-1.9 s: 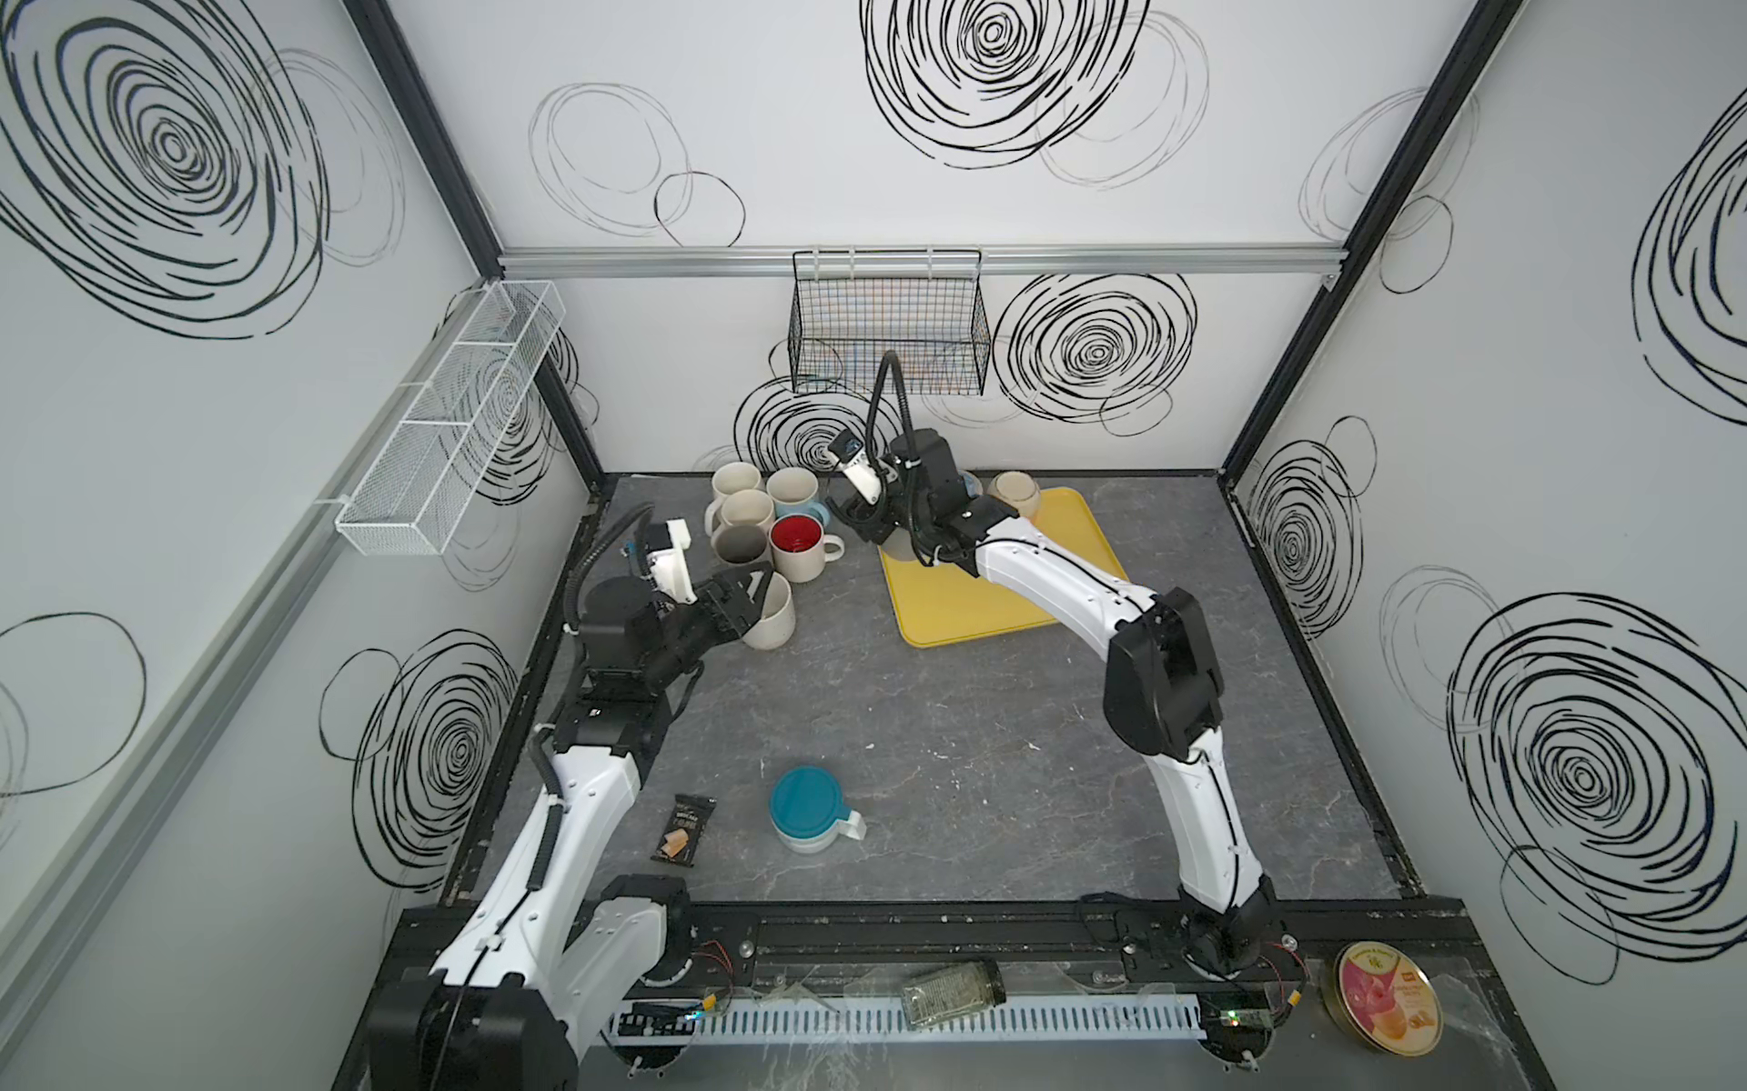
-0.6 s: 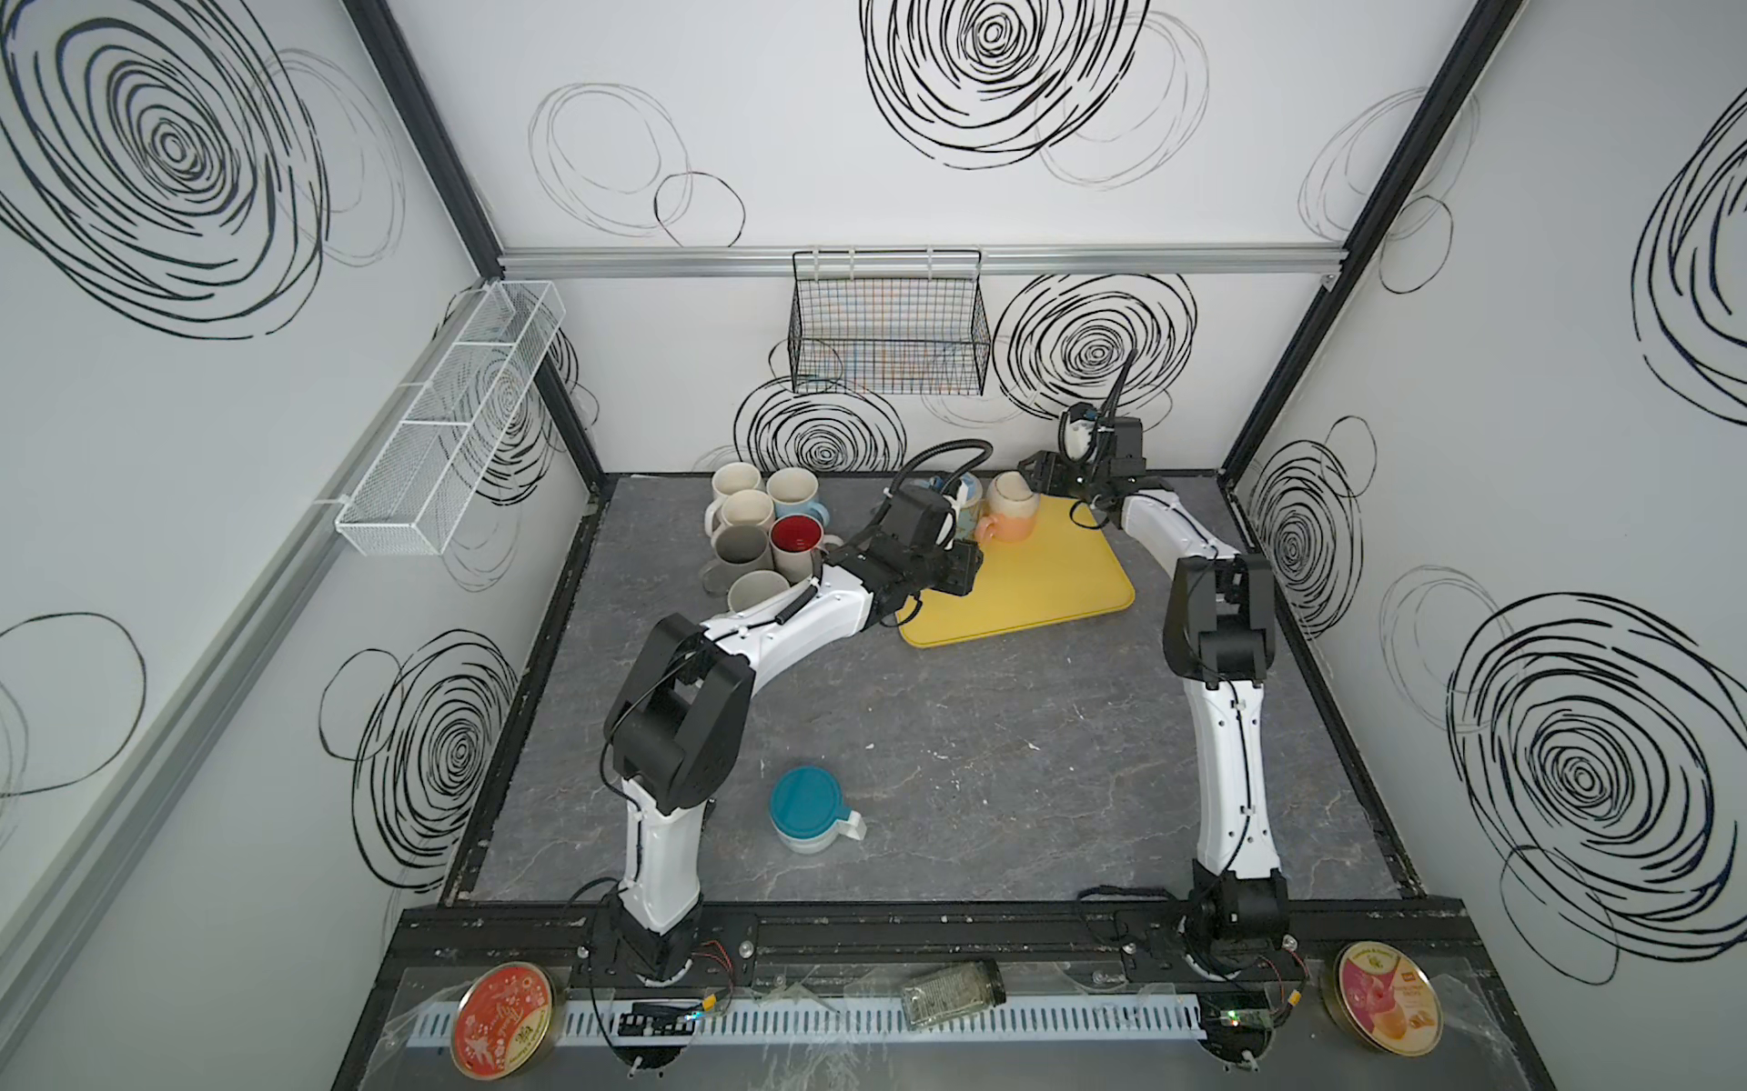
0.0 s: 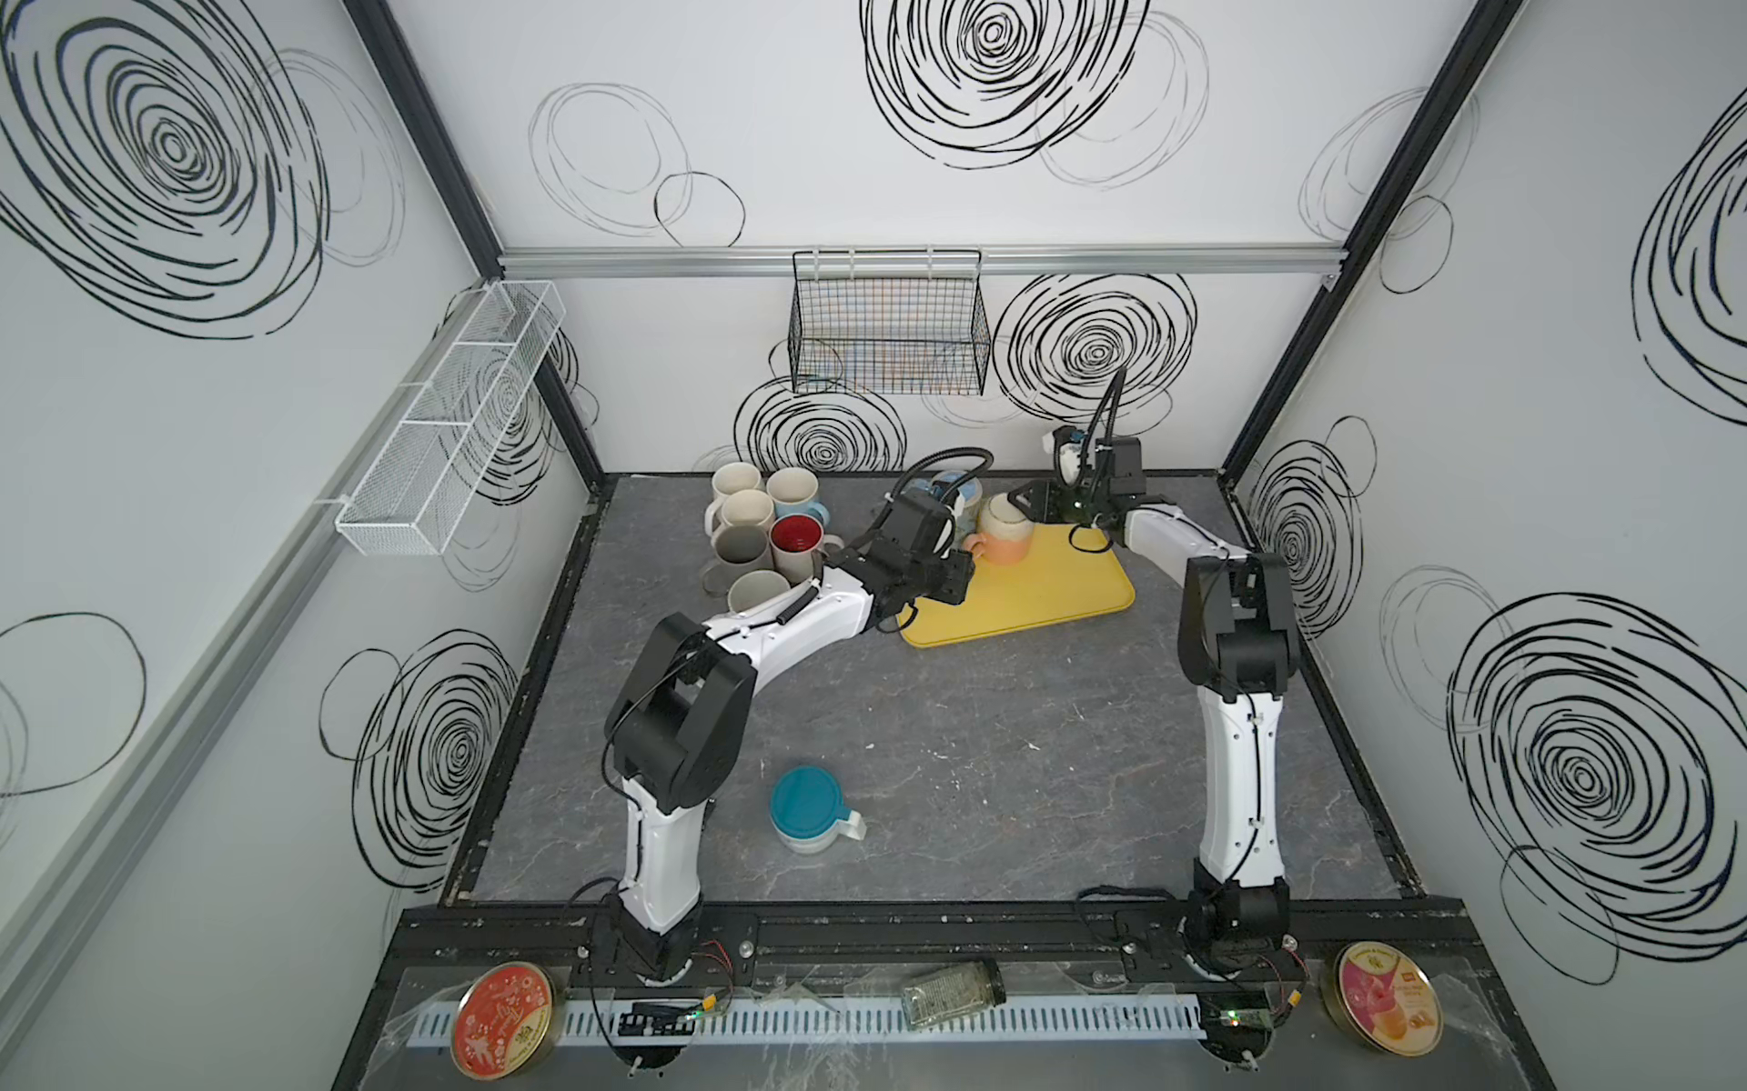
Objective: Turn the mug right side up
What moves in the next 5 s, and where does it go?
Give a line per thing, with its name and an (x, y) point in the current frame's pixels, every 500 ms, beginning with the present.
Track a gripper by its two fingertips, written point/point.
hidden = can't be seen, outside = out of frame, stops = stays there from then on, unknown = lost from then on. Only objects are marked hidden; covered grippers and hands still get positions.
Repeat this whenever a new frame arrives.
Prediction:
orange and cream mug: (1002, 529) (994, 563) (994, 570) (994, 570) (994, 570) (988, 573) (983, 562) (970, 478) (964, 428) (965, 417) (963, 407)
robot's left gripper: (945, 562)/(975, 570) (935, 580)/(968, 598) (945, 577)/(973, 600) (956, 575)/(977, 594) (959, 587)/(966, 593) (956, 592)/(964, 598) (953, 586)/(962, 591) (943, 524)/(953, 526) (951, 463)/(959, 464) stops
robot's right gripper: (1008, 498)/(1023, 498) (1000, 535)/(1014, 533) (1013, 521)/(1032, 520) (1016, 537)/(1036, 539) (1015, 537)/(1035, 539) (1038, 523)/(1061, 526) (1058, 514)/(1081, 520) (1046, 511)/(1065, 515) (996, 503)/(1007, 499) (989, 469)/(993, 467) (965, 459)/(964, 457)

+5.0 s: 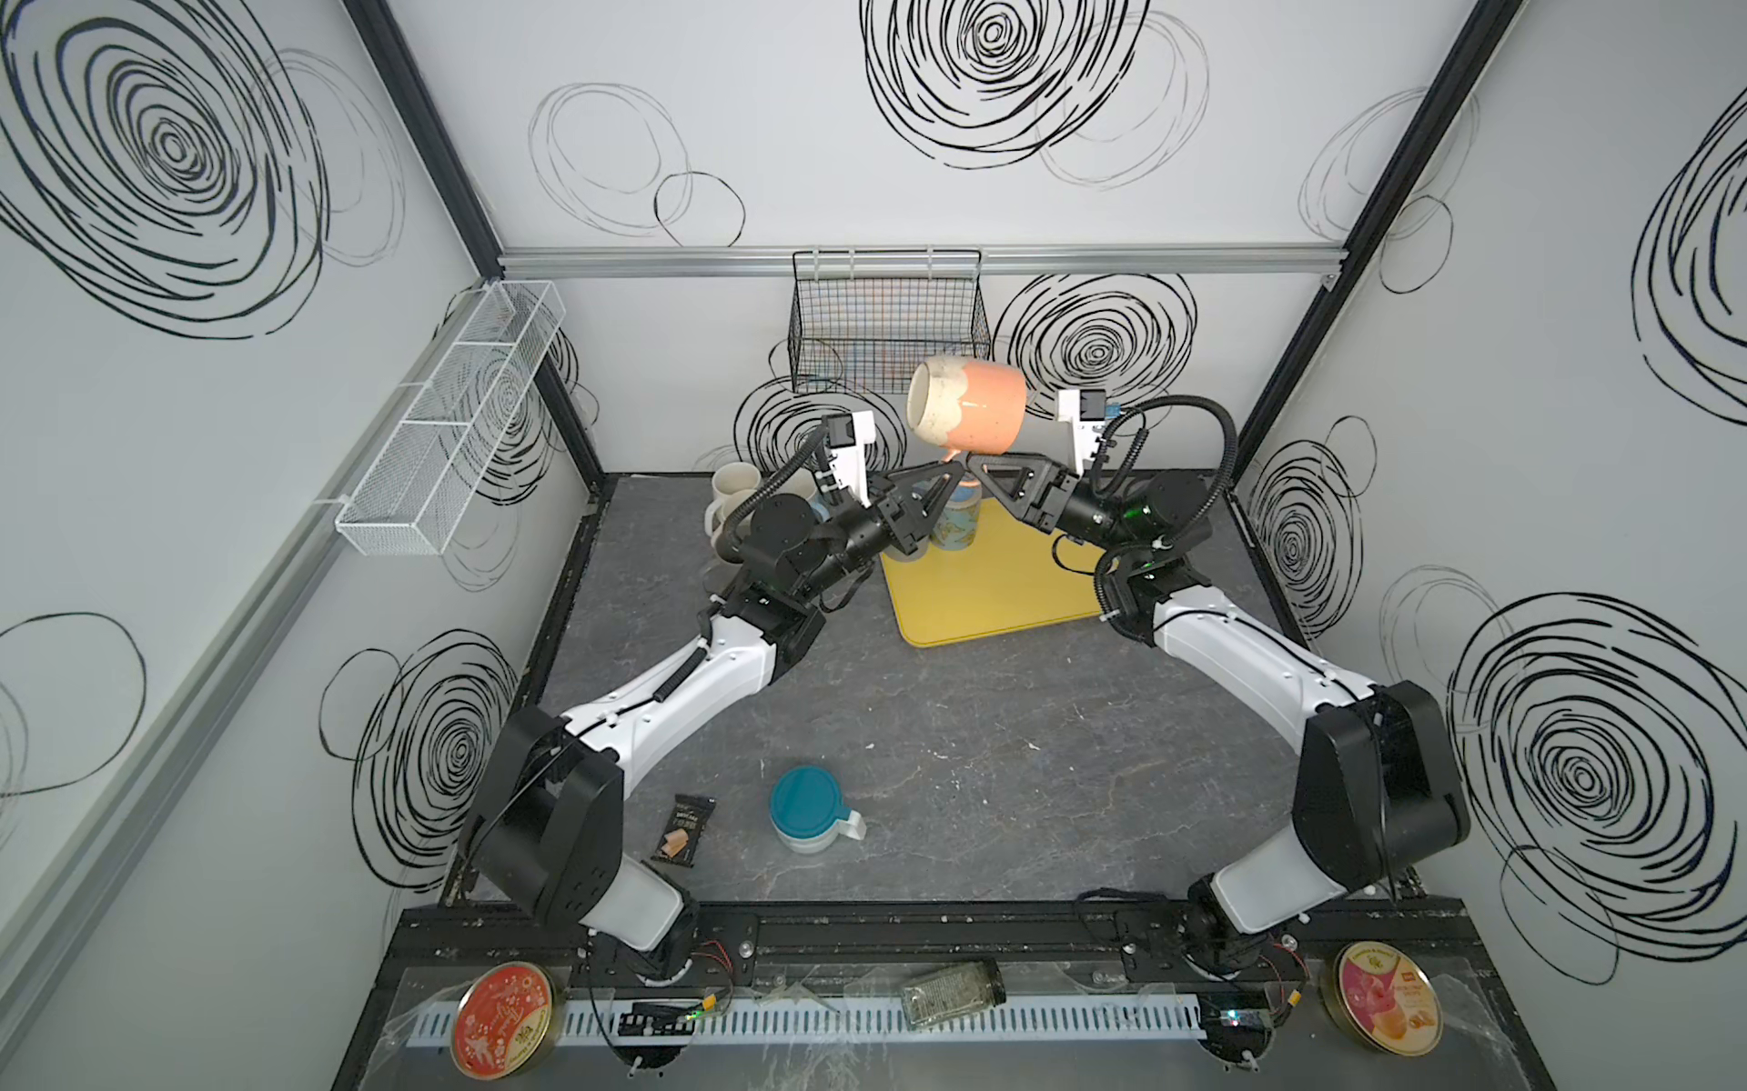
orange and cream mug: (966, 406) (917, 420) (887, 458) (878, 529) (862, 576) (846, 581) (819, 584) stops
robot's left gripper: (957, 466)/(963, 468) (910, 483)/(916, 485) (824, 502)/(840, 507) (770, 536)/(788, 532) (755, 552)/(772, 545) (745, 556)/(762, 548) (736, 564)/(753, 556) (735, 566)/(752, 559) (775, 552)/(794, 546) (846, 532)/(869, 528) (863, 525)/(885, 520)
robot's right gripper: (968, 460)/(967, 458) (922, 473)/(922, 470) (915, 490)/(920, 487) (907, 562)/(913, 556) (891, 595)/(896, 588) (873, 597)/(878, 589) (852, 589)/(861, 569) (850, 571)/(861, 546) (895, 494)/(923, 468) (971, 460)/(1005, 453) (962, 476)/(991, 476)

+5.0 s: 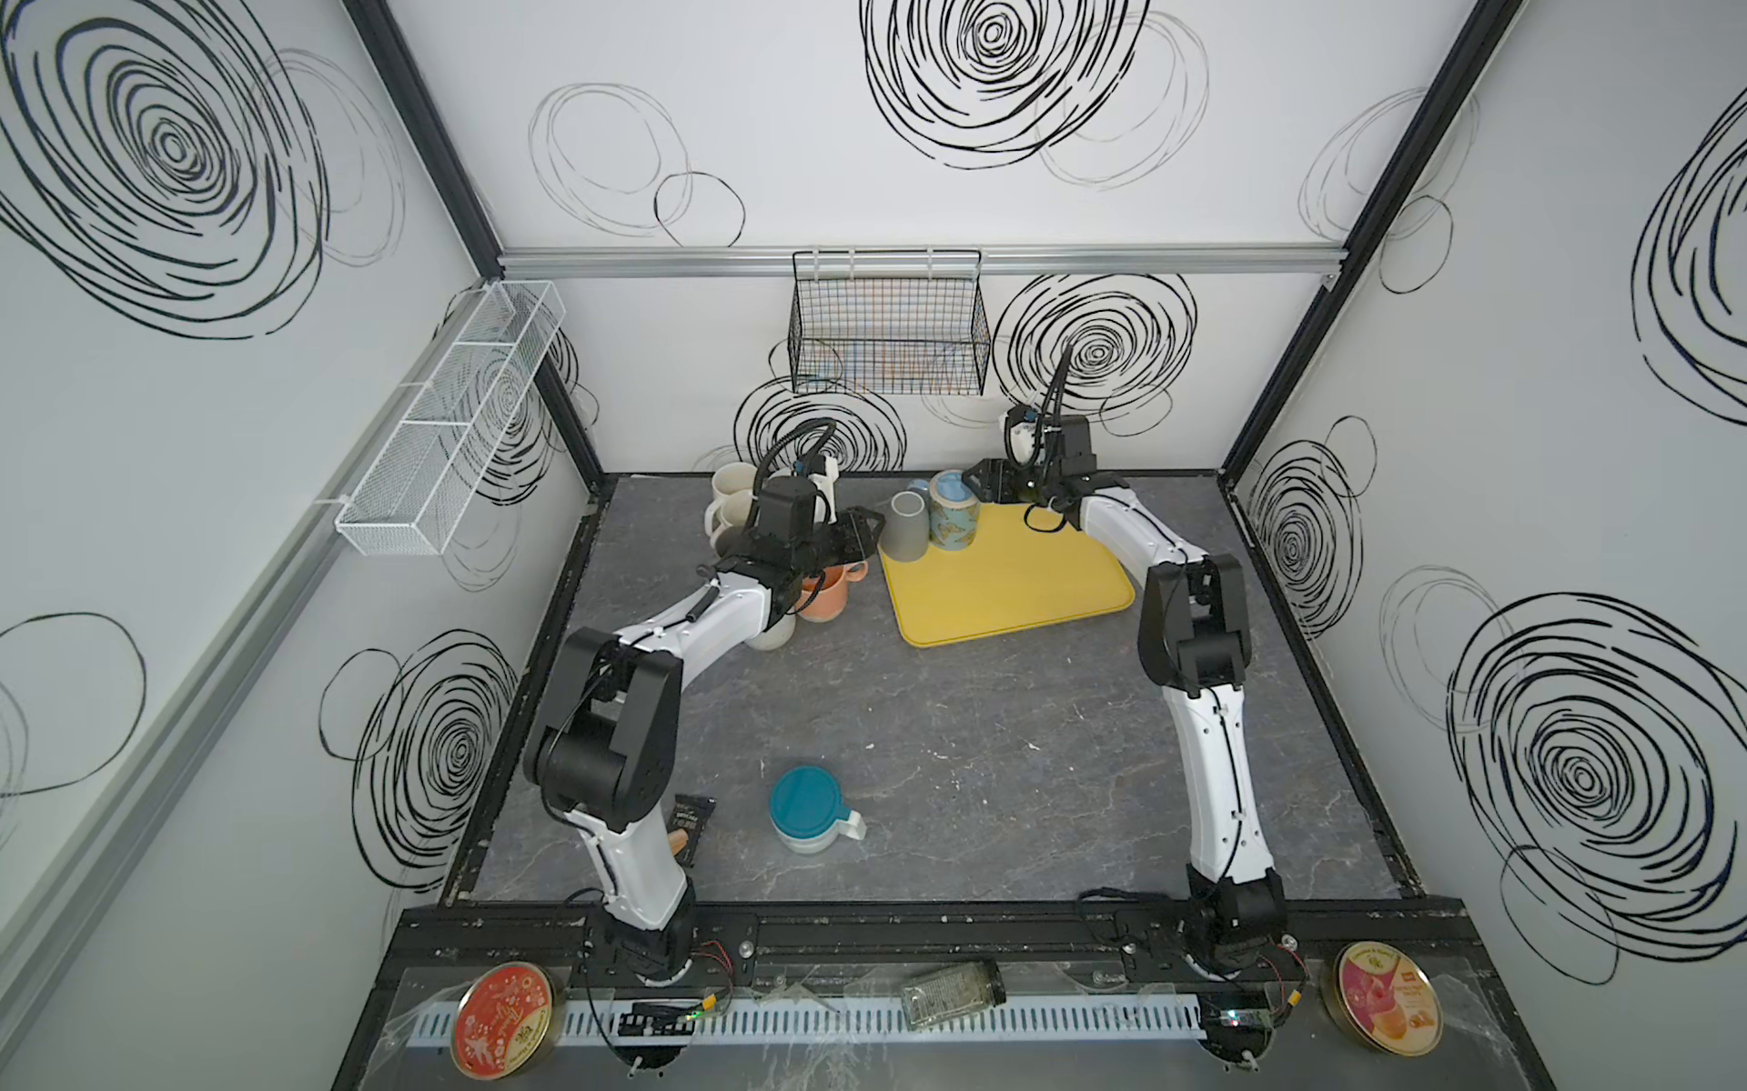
blue butterfly mug: (953, 507) (966, 526) (987, 550) (994, 557) (998, 561) (1007, 570) (1010, 570) (1010, 570) (1008, 568) (1000, 570) (983, 576)
robot's left gripper: (863, 525)/(885, 520) (875, 523)/(898, 519) (900, 524)/(923, 521) (956, 507)/(980, 505) (975, 509)/(997, 508) (967, 556)/(989, 555) (969, 563)/(997, 571) (976, 568)/(1001, 581) (994, 571)/(1003, 577) (981, 577)/(991, 583) (954, 569)/(965, 571)
robot's right gripper: (962, 476)/(991, 476) (983, 502)/(997, 502) (1008, 532)/(1027, 530) (1017, 532)/(1041, 529) (993, 589)/(1015, 589) (1014, 580)/(1037, 585) (1022, 574)/(1044, 580) (1024, 574)/(1046, 580) (1026, 580)/(1048, 586) (1038, 563)/(1060, 568) (1048, 546)/(1068, 554)

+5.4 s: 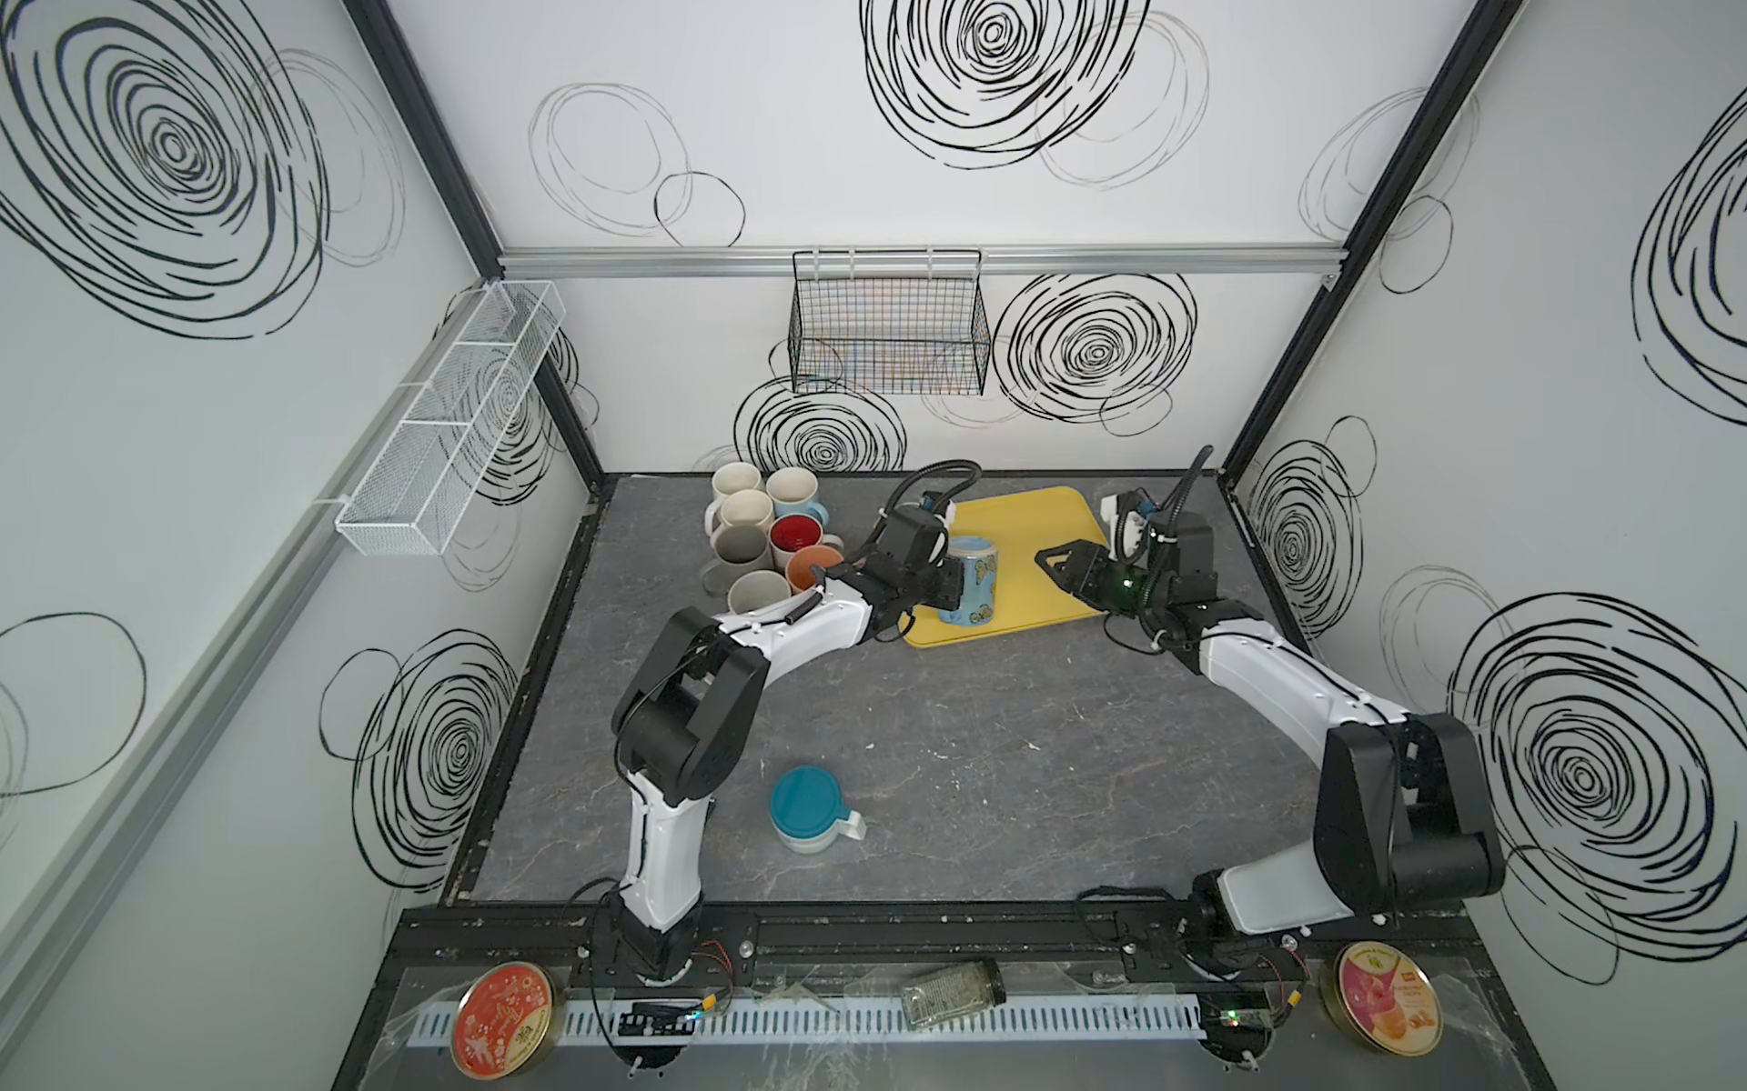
blue butterfly mug: (969, 581) (980, 584) (977, 584) (975, 584) (970, 582) (971, 565) (982, 524) (987, 487) (991, 469) (994, 467) (984, 479)
robot's left gripper: (953, 571)/(964, 573) (963, 586)/(974, 590) (953, 598)/(970, 603) (939, 594)/(969, 604) (950, 605)/(961, 609) (951, 600)/(962, 602) (974, 545)/(985, 546) (975, 520)/(984, 518) (988, 507)/(995, 505) (996, 509)/(1002, 506) (947, 521)/(959, 518)
robot's right gripper: (1035, 558)/(1052, 569) (1011, 604)/(1028, 616) (1005, 615)/(1022, 626) (1001, 615)/(1018, 625) (1004, 608)/(1022, 619) (1017, 577)/(1032, 588) (1026, 557)/(1038, 567) (1028, 535)/(1034, 546) (1015, 529)/(1017, 543) (999, 508)/(999, 512) (994, 515)/(995, 519)

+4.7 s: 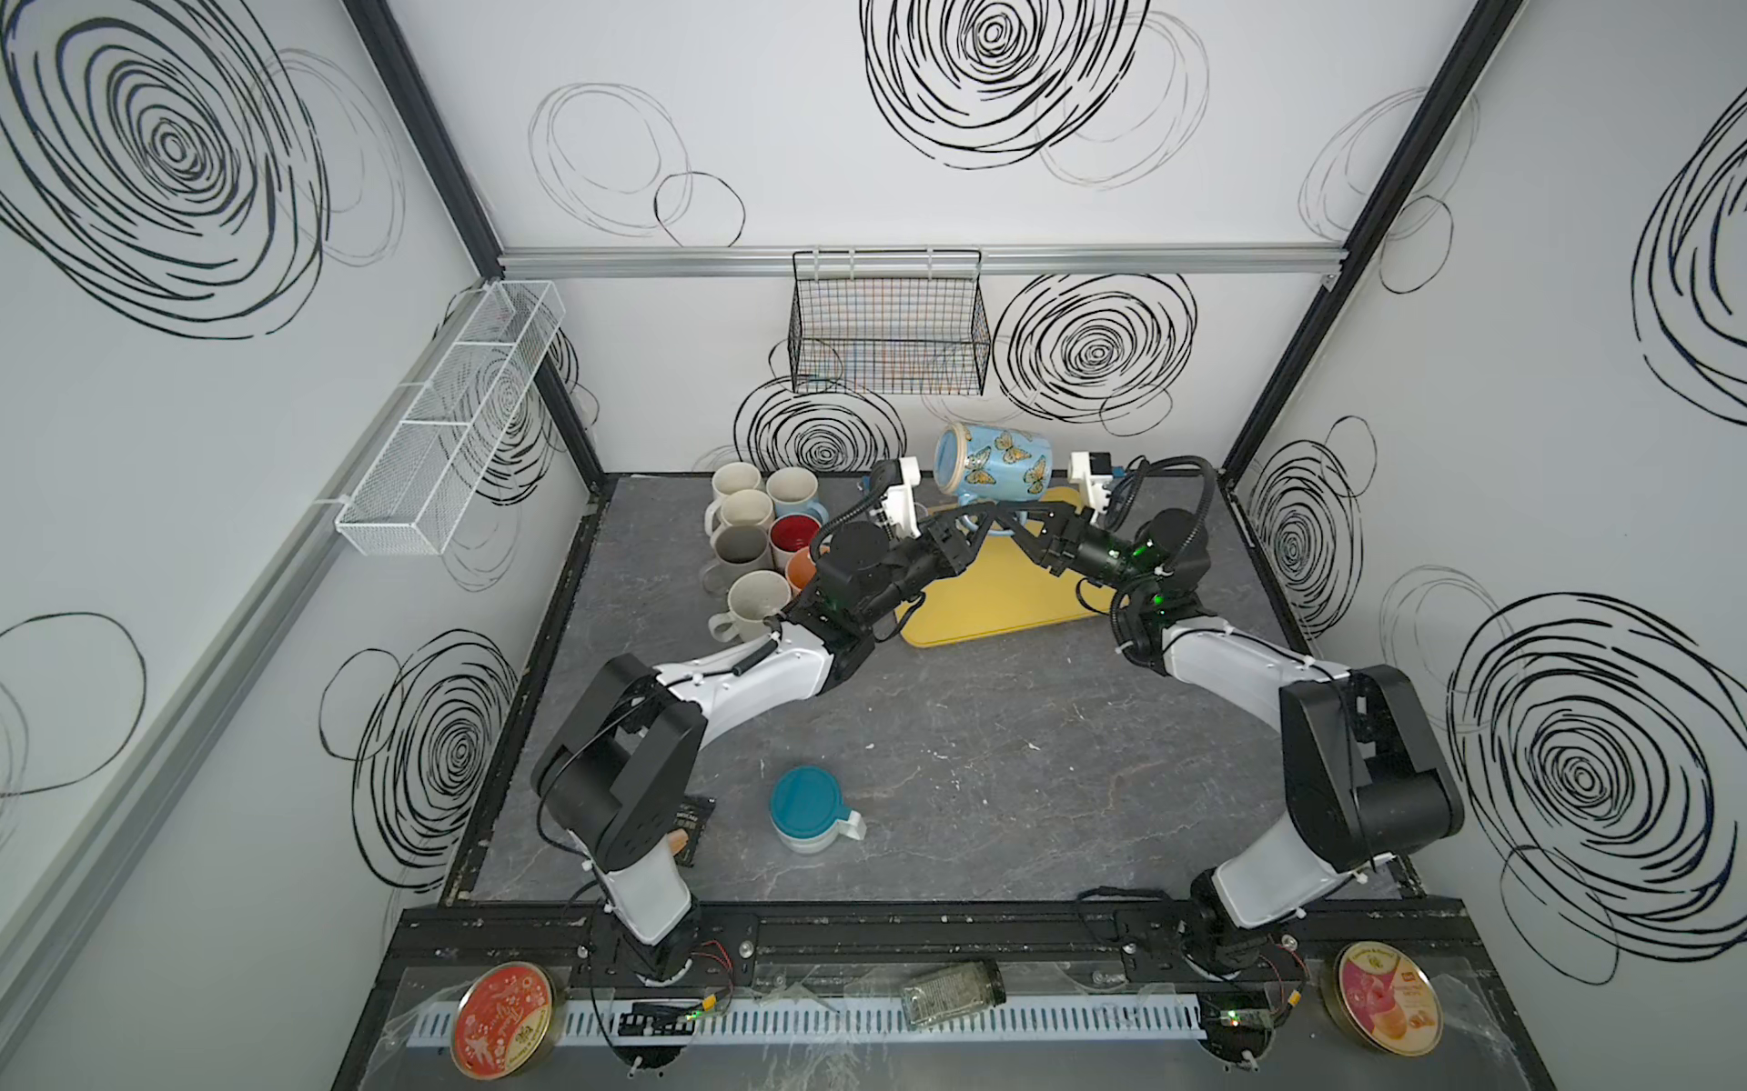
blue butterfly mug: (994, 466) (980, 485) (901, 544) (865, 630) (829, 630) stops
gray mug: hidden (909, 535) hidden (909, 535) (909, 535) (909, 535) (909, 535) (909, 535) (909, 535) (913, 539) (944, 556)
robot's left gripper: (989, 510)/(996, 508) (916, 523)/(930, 520) (797, 554)/(821, 551) (737, 635)/(764, 626) (720, 676)/(747, 666) (720, 684)/(747, 673) (724, 684)/(751, 674) (760, 649)/(789, 641) (797, 569)/(827, 563) (836, 532)/(865, 526) (889, 522)/(917, 518)
robot's right gripper: (996, 508)/(996, 512) (994, 518)/(997, 520) (924, 565)/(932, 560) (888, 643)/(893, 633) (856, 631)/(860, 616) (863, 629)/(872, 595) (883, 613)/(897, 580) (940, 520)/(970, 505) (919, 508)/(946, 506) (911, 500)/(934, 500) (951, 523)/(967, 524)

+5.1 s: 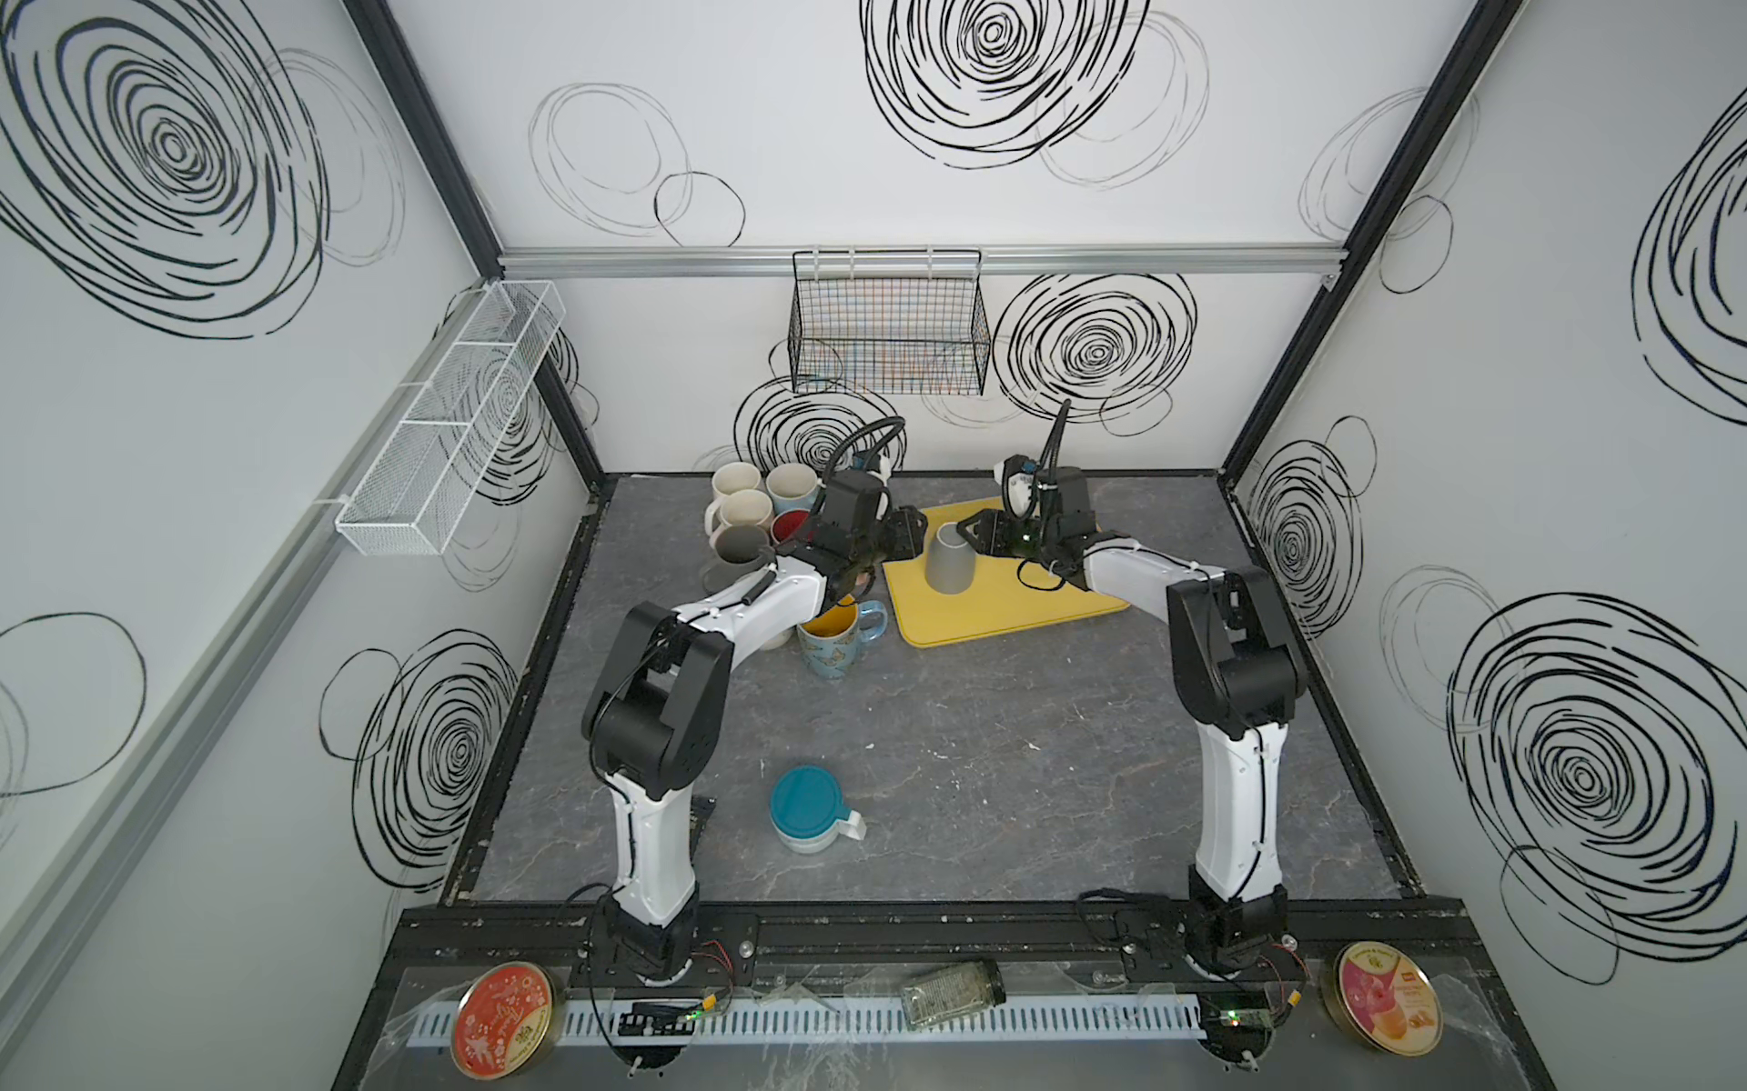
gray mug: (950, 559) (958, 572) (961, 573) (953, 588) (953, 592) (950, 592) (946, 589) (944, 579) (947, 557) (952, 528) (951, 486)
robot's left gripper: (901, 525)/(929, 522) (950, 558)/(979, 556) (946, 566)/(974, 564) (939, 564)/(966, 562) (924, 566)/(953, 565) (897, 568)/(928, 569) (898, 580)/(928, 581) (895, 583)/(926, 584) (877, 579)/(910, 581) (871, 566)/(904, 570) (881, 546)/(915, 550)
robot's right gripper: (957, 529)/(973, 530) (987, 533)/(1011, 538) (977, 527)/(991, 530) (979, 577)/(990, 579) (985, 586)/(1000, 587) (966, 604)/(993, 598) (960, 603)/(987, 595) (963, 606)/(979, 600) (973, 602)/(980, 599) (975, 561)/(983, 559) (968, 527)/(975, 525)

